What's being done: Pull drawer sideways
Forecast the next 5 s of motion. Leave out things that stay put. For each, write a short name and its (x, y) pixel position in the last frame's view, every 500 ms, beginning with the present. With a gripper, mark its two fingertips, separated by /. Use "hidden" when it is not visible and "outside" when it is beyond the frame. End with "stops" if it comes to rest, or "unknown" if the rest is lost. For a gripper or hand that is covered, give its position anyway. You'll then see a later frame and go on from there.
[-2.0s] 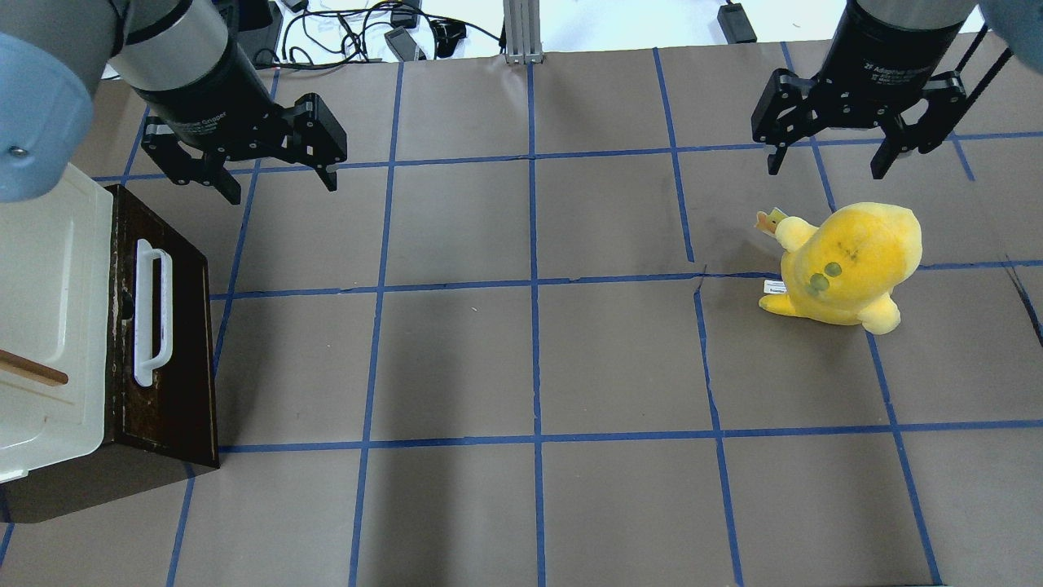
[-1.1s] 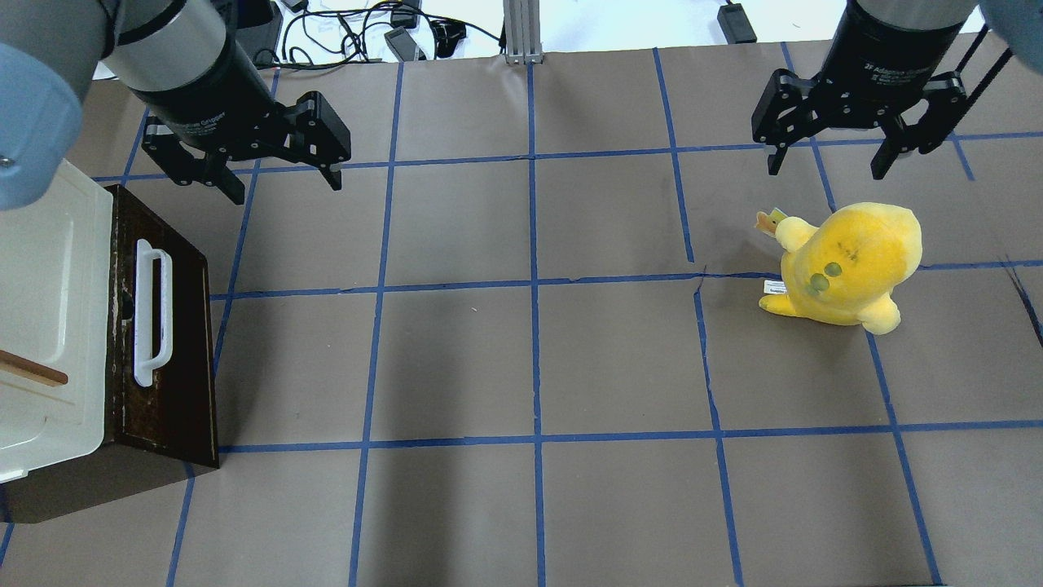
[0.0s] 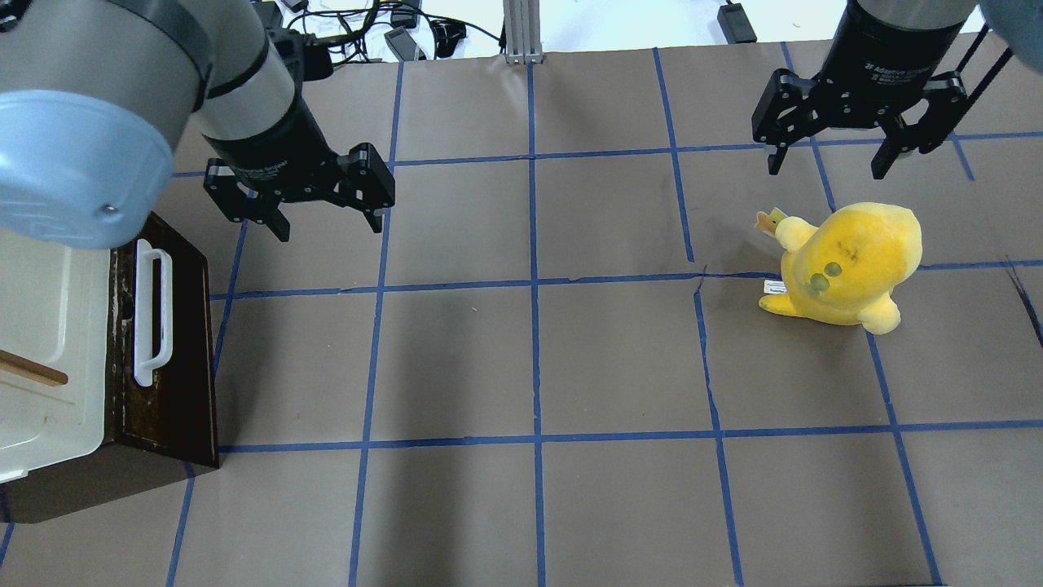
robot's left gripper: (291, 236)/(375, 226) (301, 297)/(378, 294) (258, 341)/(329, 352) (206, 334)/(268, 362) (188, 300)/(239, 339) (160, 296)/(208, 339) (160, 302)/(195, 335) (149, 304)/(182, 335) (146, 307)/(173, 332) (151, 314)/(164, 327) (156, 312)/(168, 325)

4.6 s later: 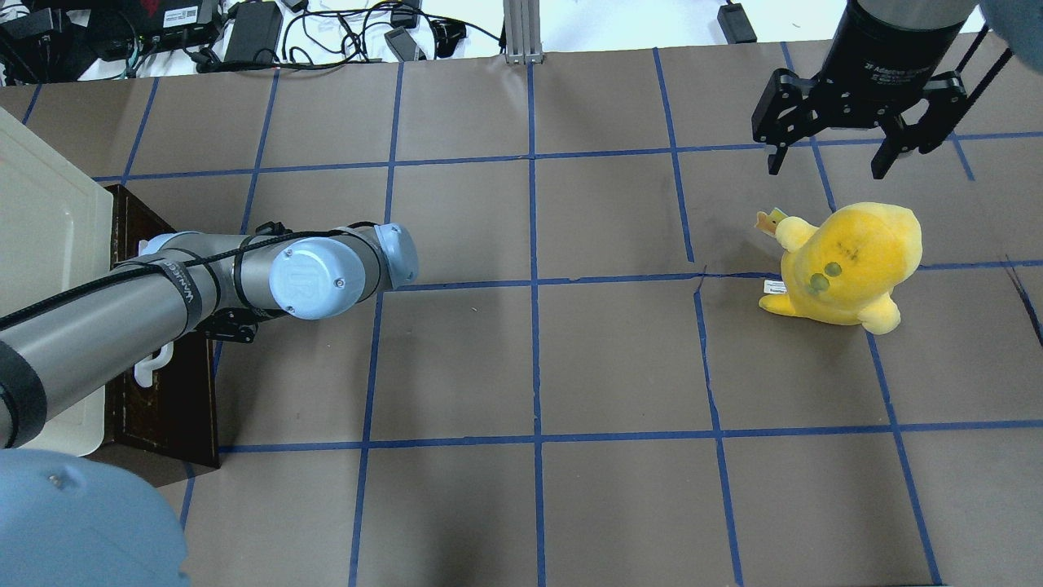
dark wooden drawer with white handle: (101, 320) (115, 320) (130, 319) (155, 313) (171, 312) (179, 313) (184, 315) stops
robot's left gripper: (151, 314)/(164, 327) (158, 311)/(170, 324) (181, 305)/(192, 318) (212, 290)/(223, 304) (234, 285)/(243, 299) (244, 285)/(253, 299) (240, 272)/(261, 301) (248, 249)/(305, 291) (292, 231)/(371, 252) (258, 202)/(347, 195) (234, 182)/(324, 172)

